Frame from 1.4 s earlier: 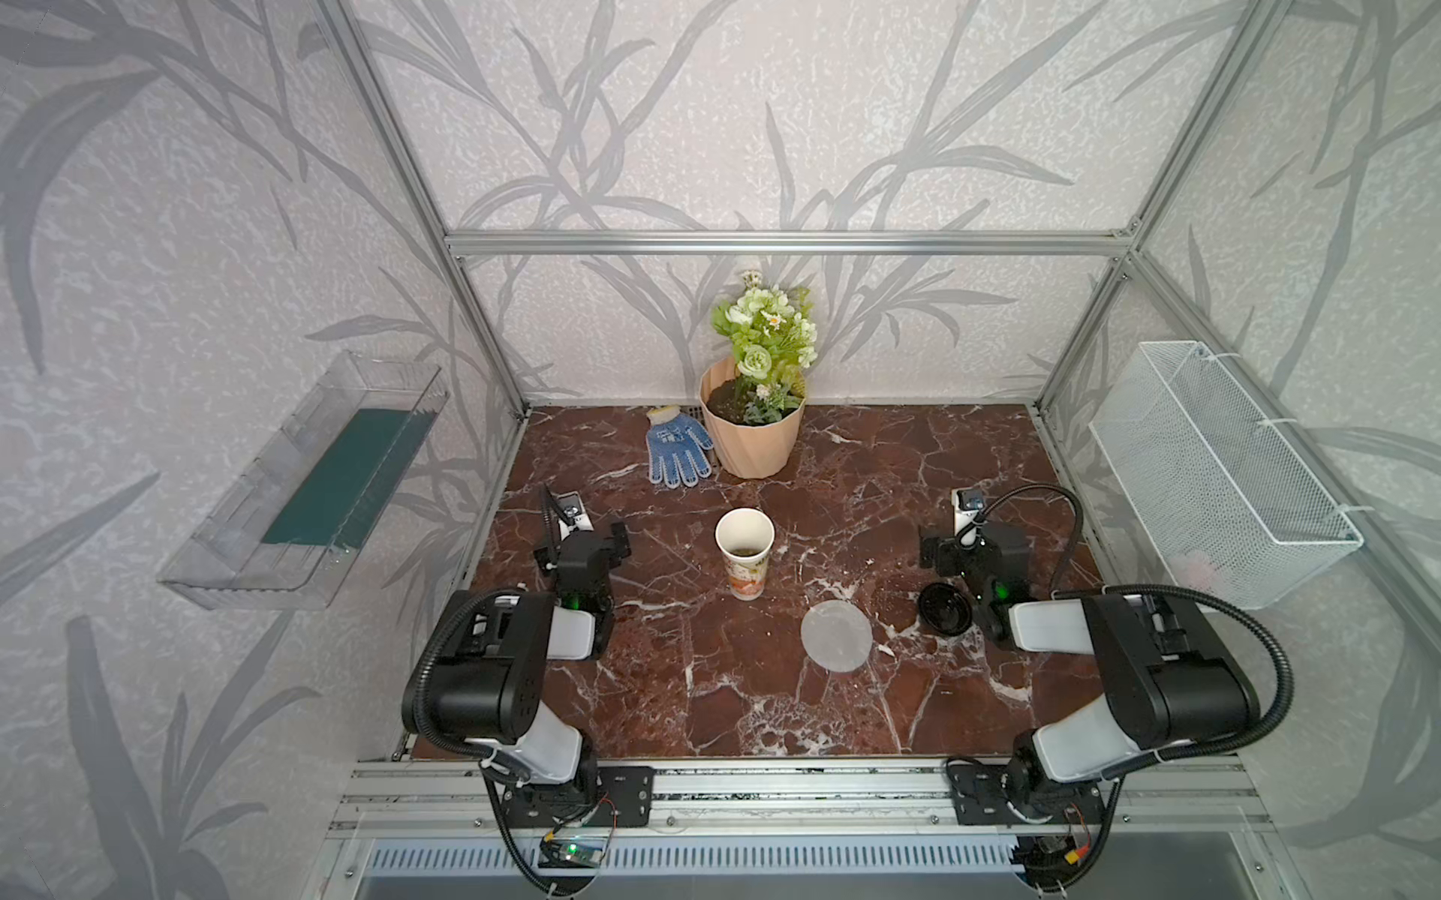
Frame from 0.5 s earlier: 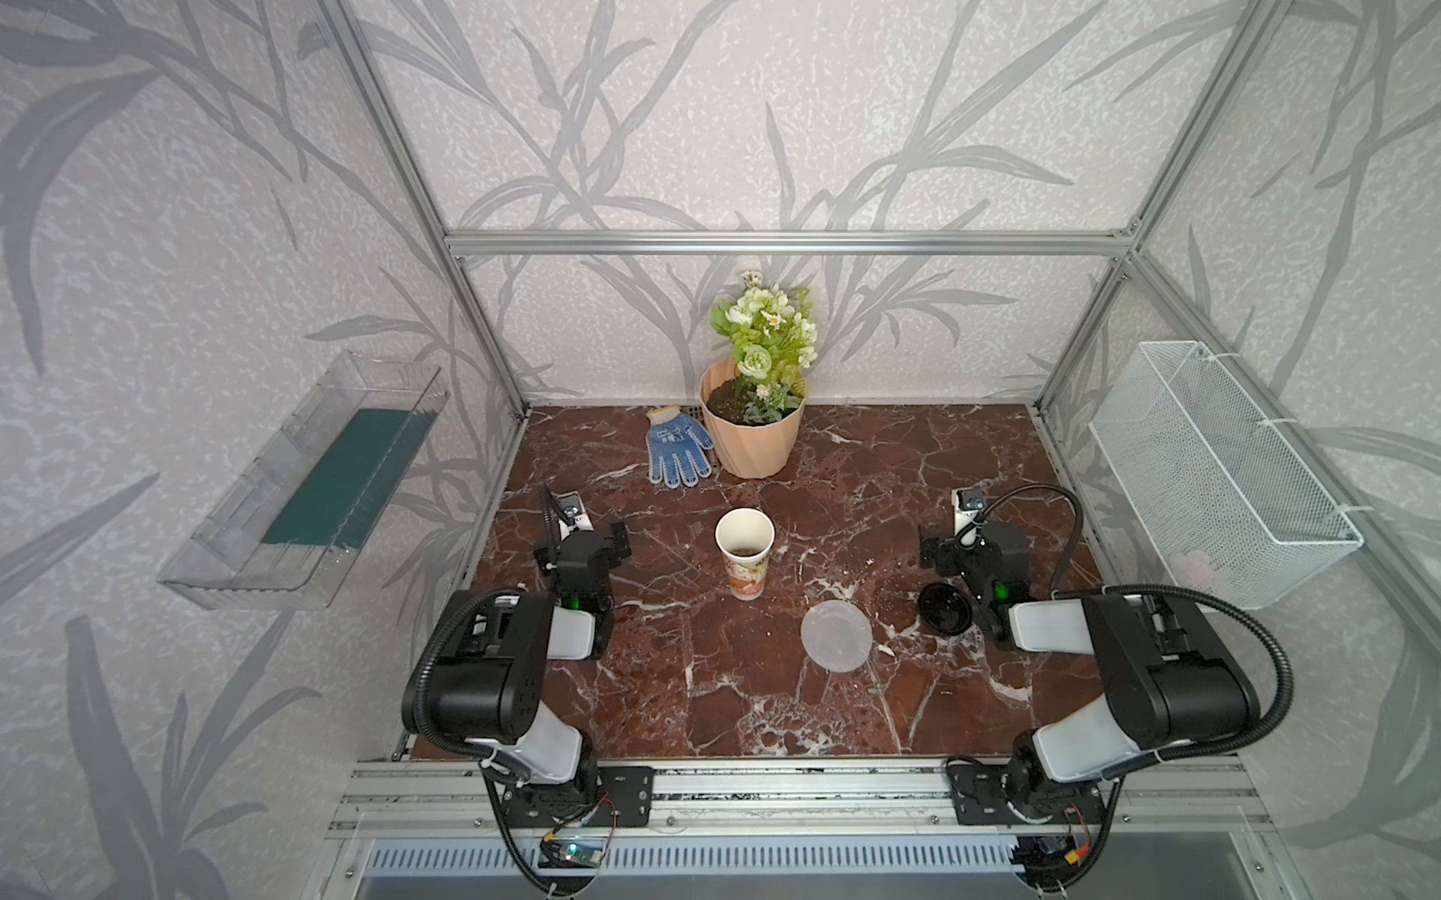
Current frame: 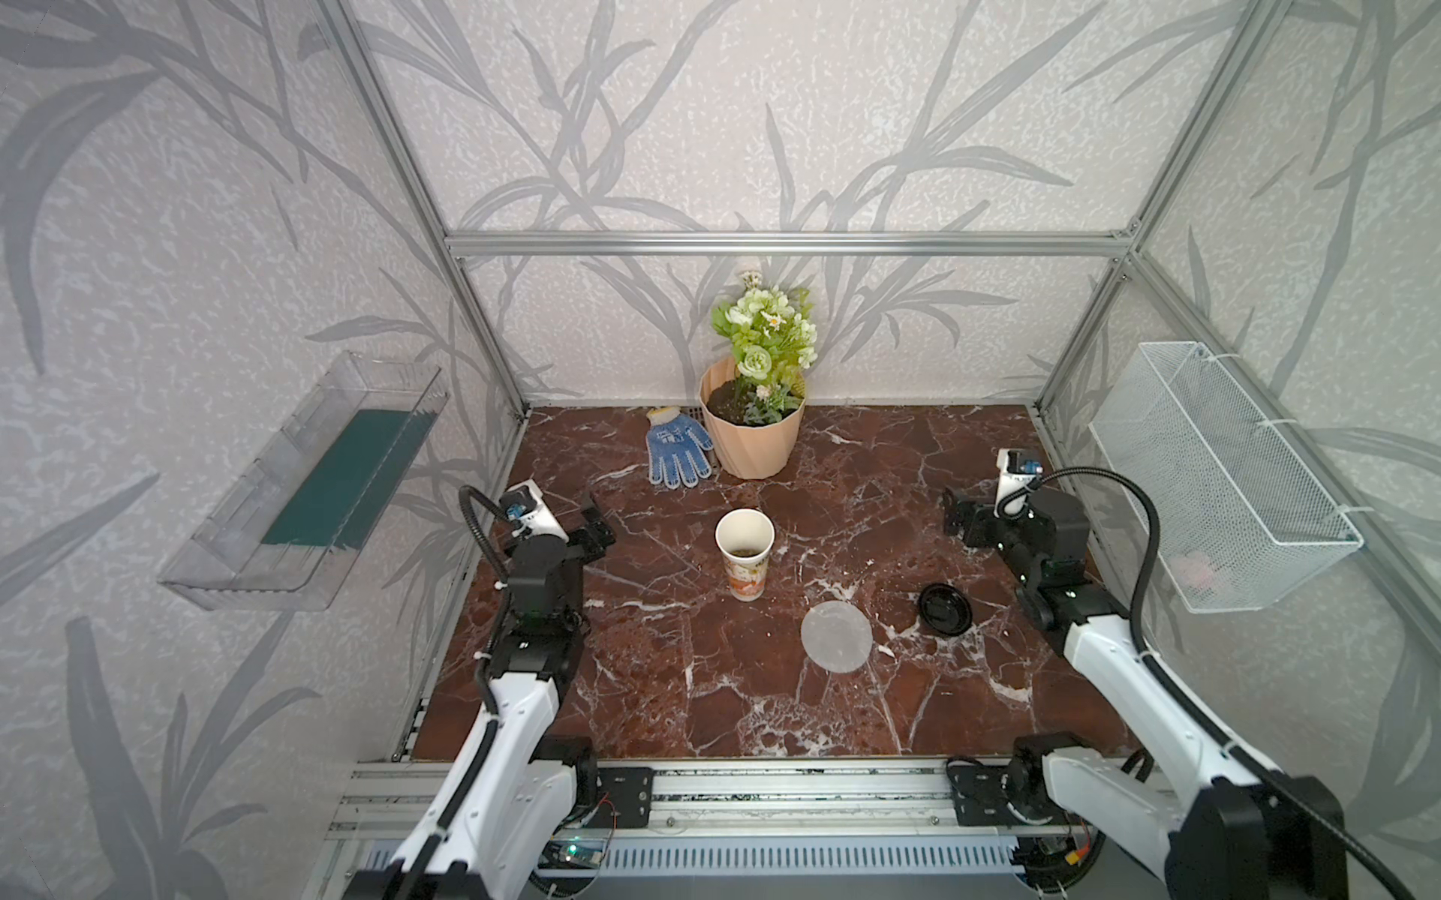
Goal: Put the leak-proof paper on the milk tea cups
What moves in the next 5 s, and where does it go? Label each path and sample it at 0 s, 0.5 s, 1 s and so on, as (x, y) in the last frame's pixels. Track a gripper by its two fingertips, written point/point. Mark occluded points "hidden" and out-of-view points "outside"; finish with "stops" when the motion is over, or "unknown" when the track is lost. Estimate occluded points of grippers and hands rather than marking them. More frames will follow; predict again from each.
round translucent leak-proof paper: (835, 634) (835, 634) (835, 634) (831, 635) (811, 636) (807, 623) (856, 566) (781, 522) (745, 516) (747, 523) (749, 530)
left gripper: (547, 508)/(592, 506) (630, 557)/(661, 562) (712, 606)/(731, 618) (757, 632)/(768, 648) (766, 632)/(778, 648) (744, 625)/(756, 640) (658, 588)/(677, 597) (669, 537)/(691, 548) (688, 517)/(709, 529) (699, 513)/(717, 527) (700, 513)/(718, 526)
right gripper: (948, 493)/(988, 493) (911, 547)/(937, 542) (875, 601)/(885, 590) (845, 629)/(850, 616) (829, 632)/(834, 624) (831, 621)/(834, 614) (874, 565)/(875, 559) (809, 521)/(809, 514) (771, 511)/(771, 504) (773, 519)/(773, 512) (775, 528)/(775, 521)

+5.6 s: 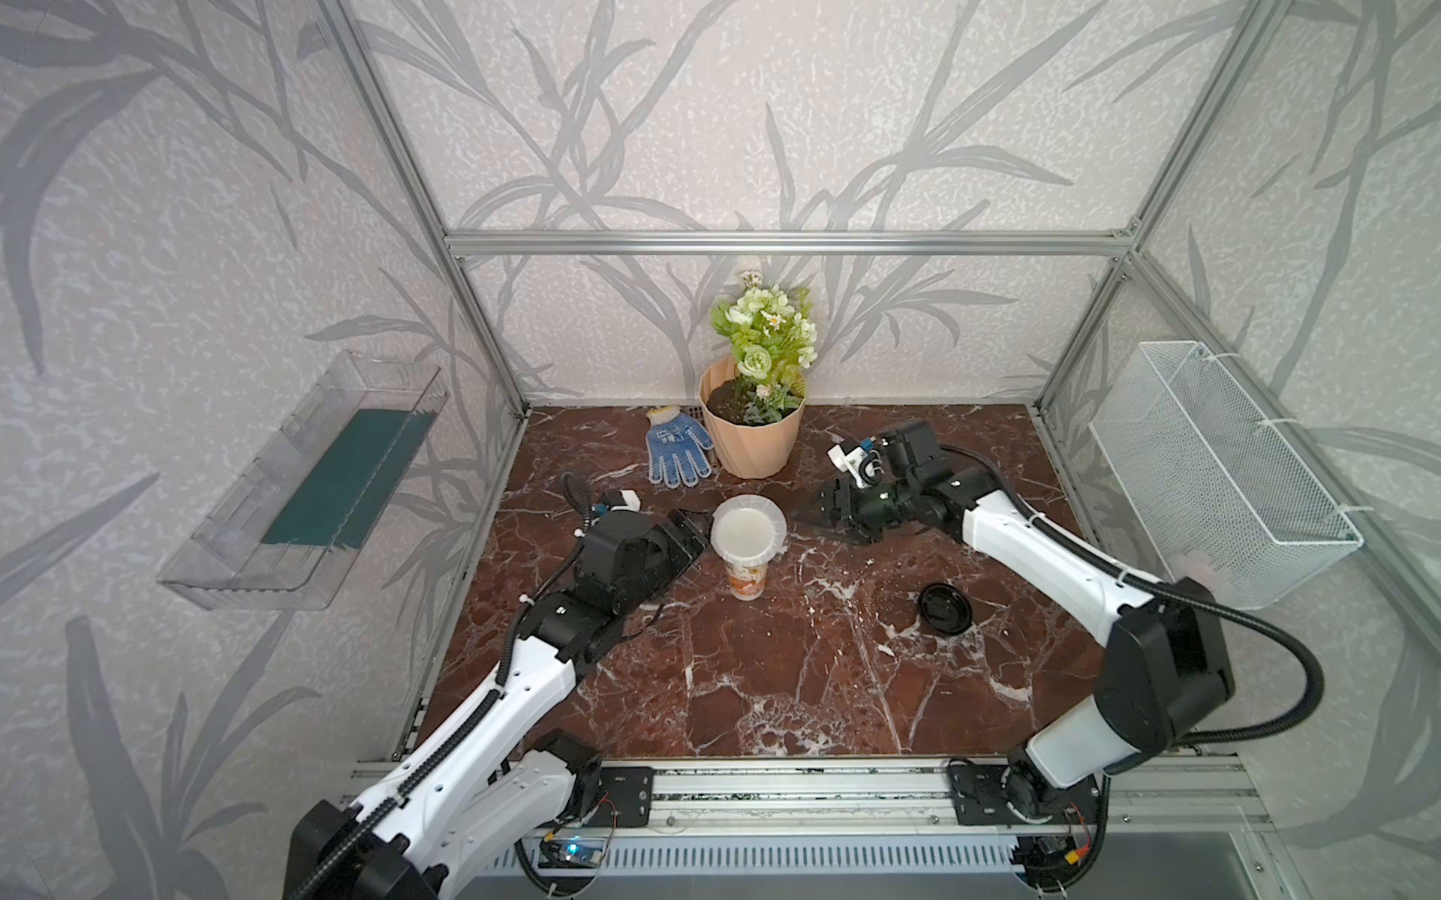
black plastic cup lid: (943, 610) (943, 610) (943, 610) (943, 610) (943, 605) (928, 589) (890, 562) (859, 557) (844, 562) (837, 561) (802, 544)
left gripper: (694, 513)/(712, 524) (680, 517)/(700, 528) (676, 515)/(696, 526) (671, 520)/(691, 531) (669, 520)/(689, 531) (707, 519)/(711, 542) (784, 544)/(784, 568) (813, 578)/(847, 585) (817, 571)/(853, 586) (818, 569)/(852, 585) (792, 541)/(816, 563)
right gripper: (799, 526)/(799, 508) (897, 598)/(899, 580) (914, 612)/(930, 598) (919, 614)/(937, 603) (923, 612)/(937, 603) (910, 593)/(920, 582) (877, 562)/(879, 546) (851, 557)/(845, 536) (837, 556)/(830, 537) (834, 554)/(826, 534) (853, 545)/(843, 526)

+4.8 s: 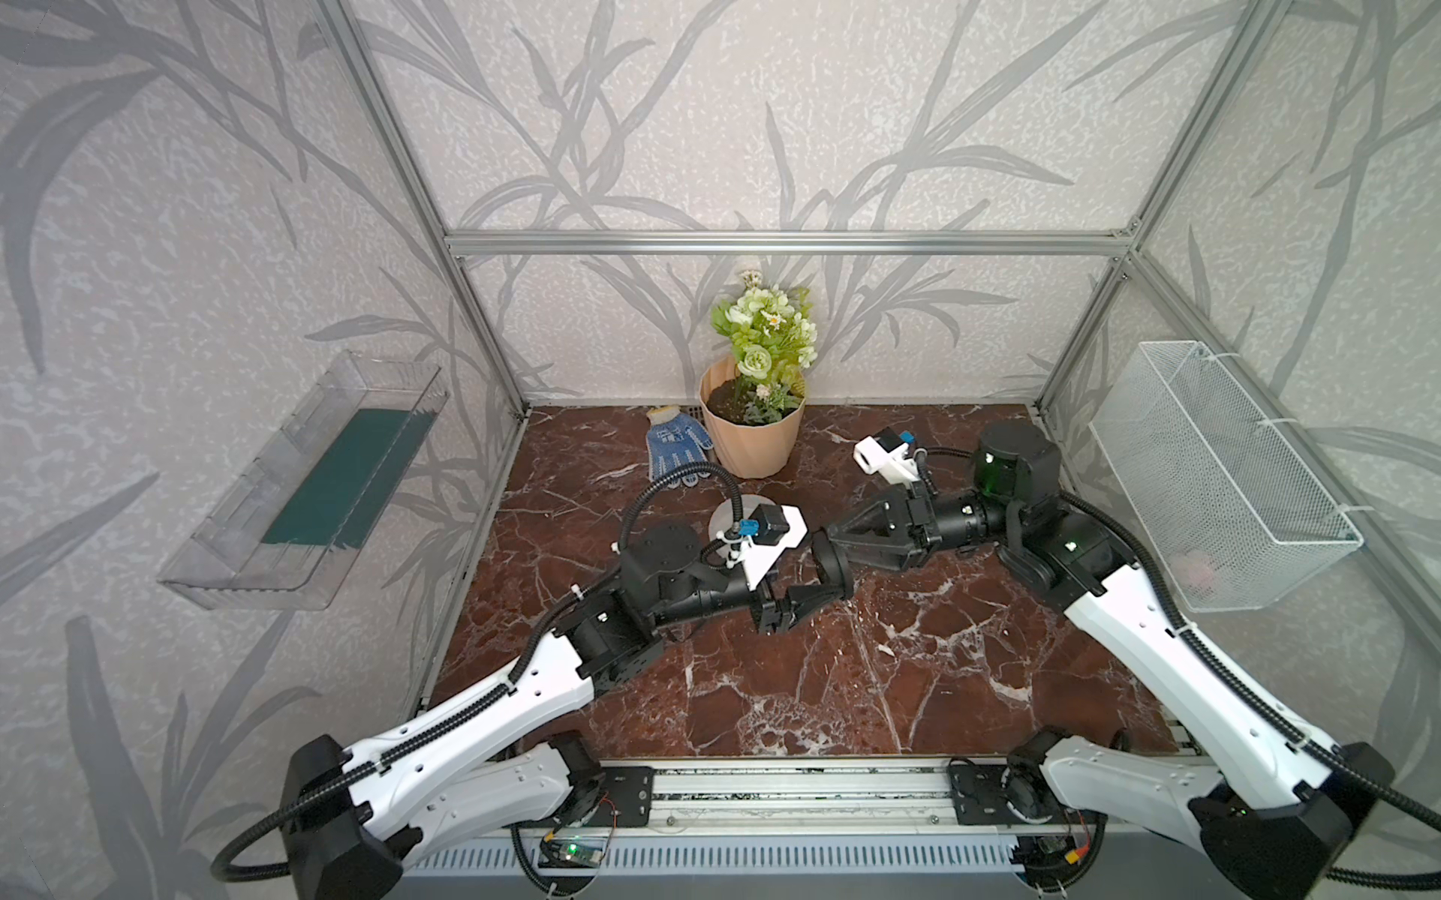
black plastic cup lid: (833, 562) (757, 515) (746, 507) (736, 500) (740, 515) (741, 521) stops
left gripper: (819, 569)/(849, 585) (750, 500)/(768, 531) (734, 500)/(762, 517) (718, 500)/(757, 504) (722, 513)/(760, 517) stops
right gripper: (835, 556)/(826, 531) (880, 529)/(869, 517) (874, 541)/(869, 529) (867, 553)/(869, 540) (869, 563)/(871, 547) (870, 566)/(871, 551) stops

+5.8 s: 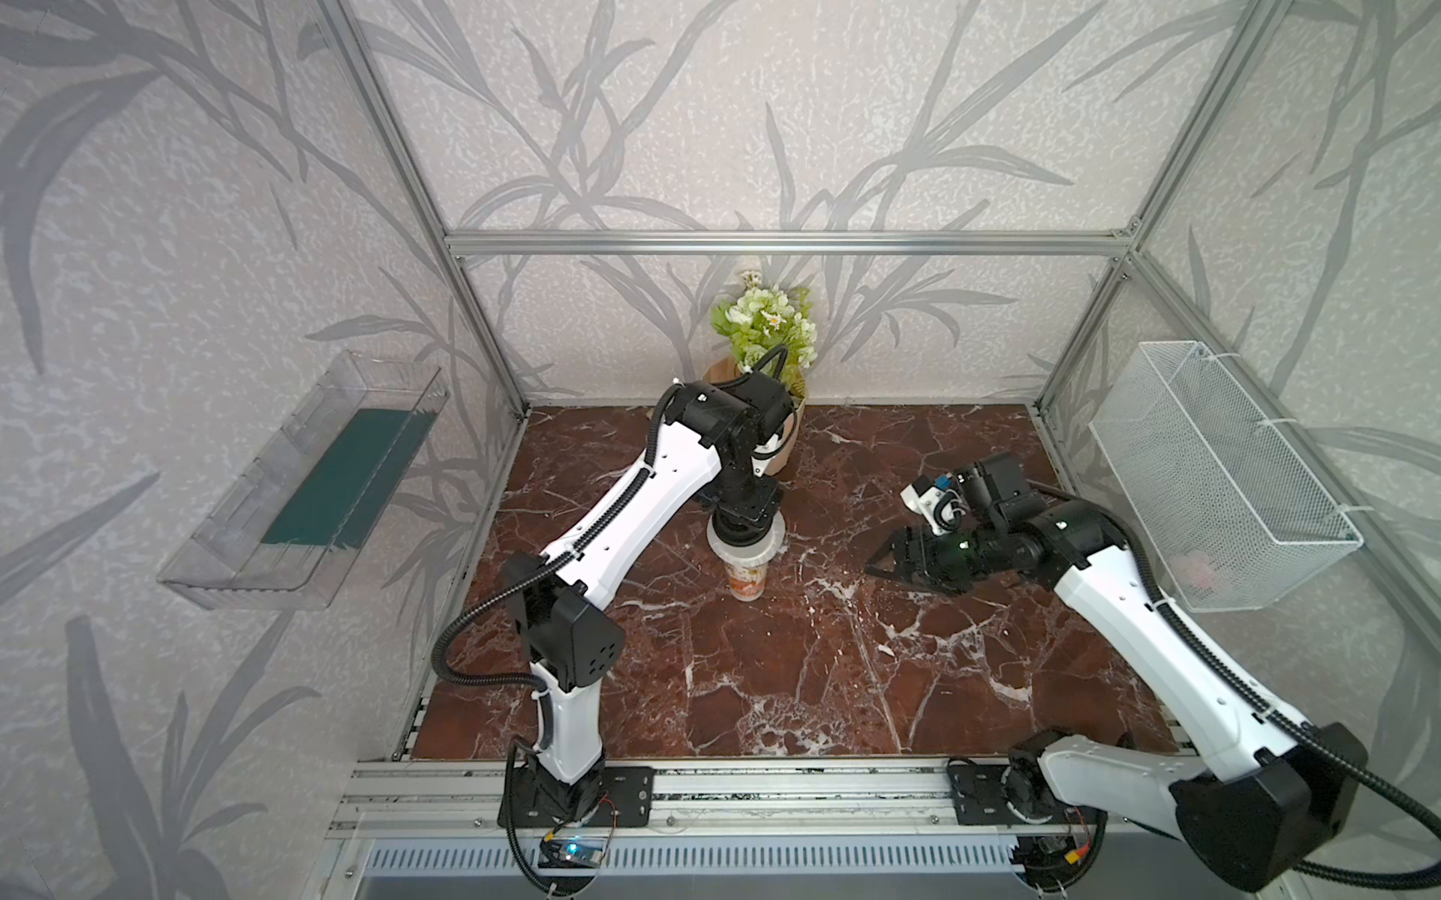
black plastic cup lid: (741, 522) (741, 526) (741, 526) (739, 534) (729, 571) (709, 627) (687, 646) (687, 648) (687, 648) (686, 647) (678, 641)
left gripper: (723, 515)/(761, 520) (723, 520)/(761, 524) (723, 520)/(761, 524) (720, 517)/(764, 524) (709, 504)/(759, 514) (683, 508)/(721, 520) (629, 567)/(638, 593) (569, 571)/(577, 593) (552, 587)/(559, 609) stops
right gripper: (867, 574)/(867, 560) (797, 533)/(799, 520) (775, 529)/(779, 515) (771, 533)/(775, 522) (784, 529)/(788, 516) (802, 546)/(808, 535) (764, 638)/(783, 645) (665, 668)/(685, 673) (653, 673)/(675, 665) (653, 672)/(672, 663) (649, 664)/(664, 655)

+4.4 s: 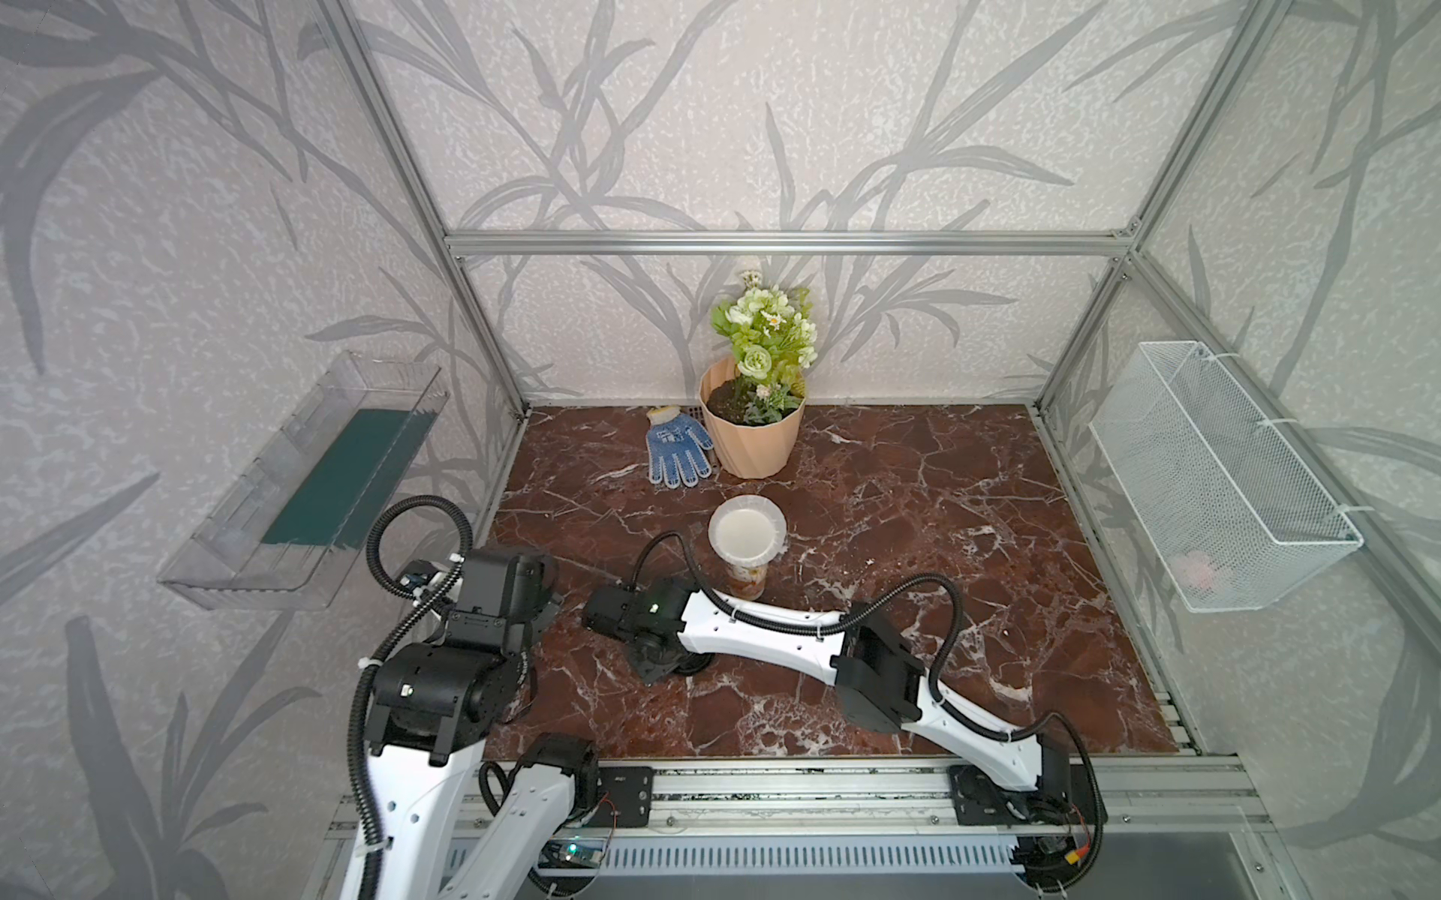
black plastic cup lid: (687, 648) (682, 643) (684, 616) (750, 535) (738, 545) (734, 547) (732, 547) (730, 549) (716, 516) (724, 504) (737, 512)
left gripper: (547, 585)/(554, 607) (545, 585)/(552, 607) (567, 563)/(587, 583) (641, 521)/(688, 541) (699, 542)/(740, 578) (706, 538)/(747, 574) (707, 538)/(748, 576) (713, 544)/(743, 574) (712, 503)/(725, 536) (715, 495)/(738, 514) (719, 510)/(758, 514)
right gripper: (653, 673)/(673, 664) (653, 668)/(669, 659) (660, 632)/(671, 622) (737, 535)/(737, 518) (724, 535)/(724, 519) (721, 531)/(721, 518) (718, 535)/(720, 522) (727, 540)/(720, 518) (796, 521)/(792, 506) (825, 511)/(825, 500) (821, 515)/(823, 504)

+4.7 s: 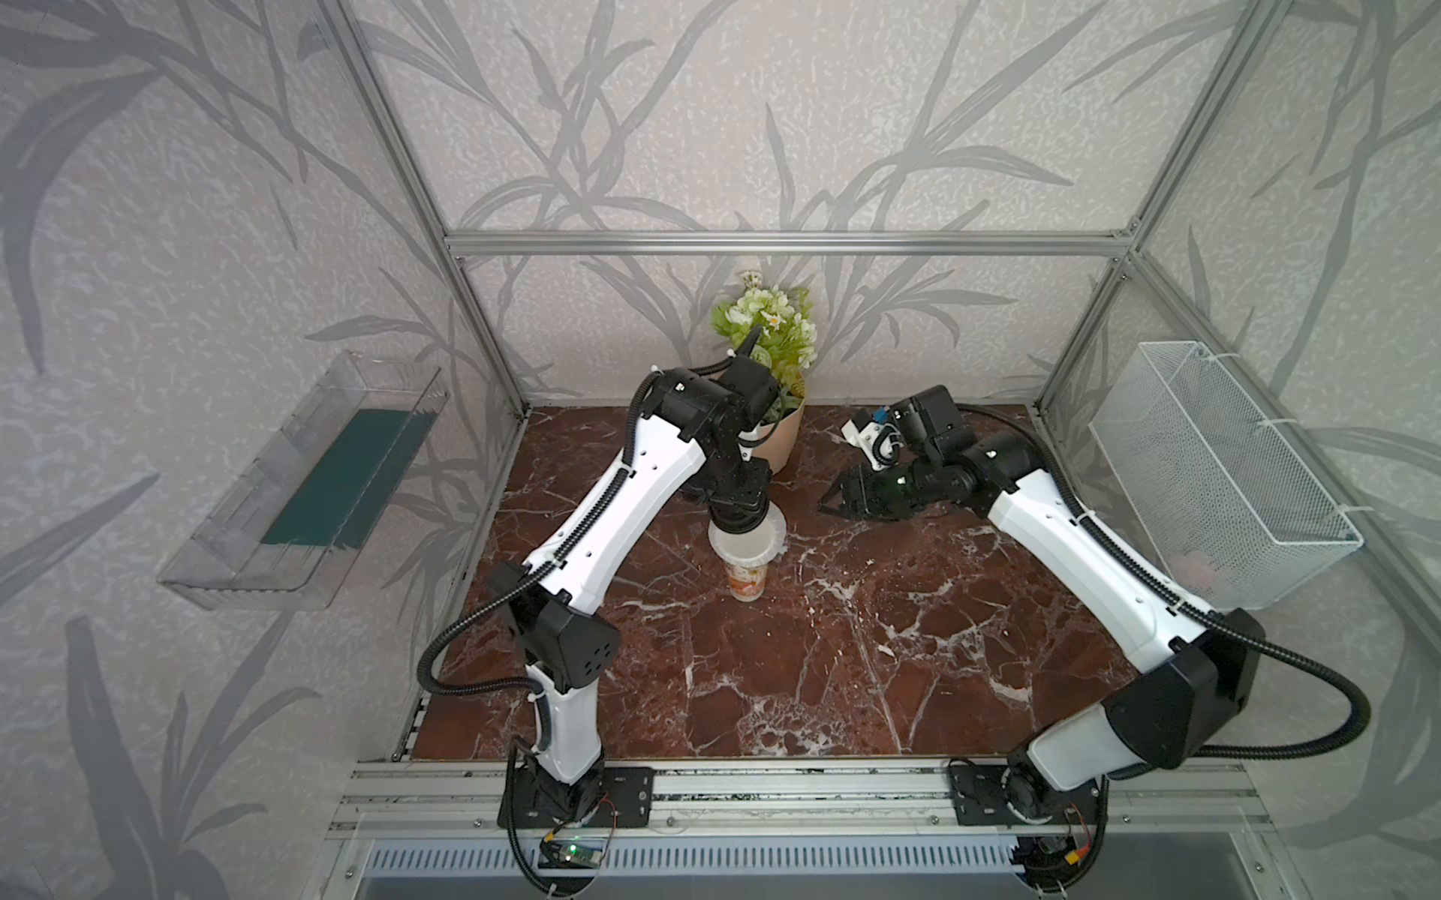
right gripper: (819, 511)/(822, 500) (822, 519)/(824, 508) (824, 527)/(827, 516) (827, 533)/(829, 522) (829, 533)/(831, 522) (824, 531)/(826, 520) (781, 530)/(784, 515) (764, 534)/(767, 517) stops

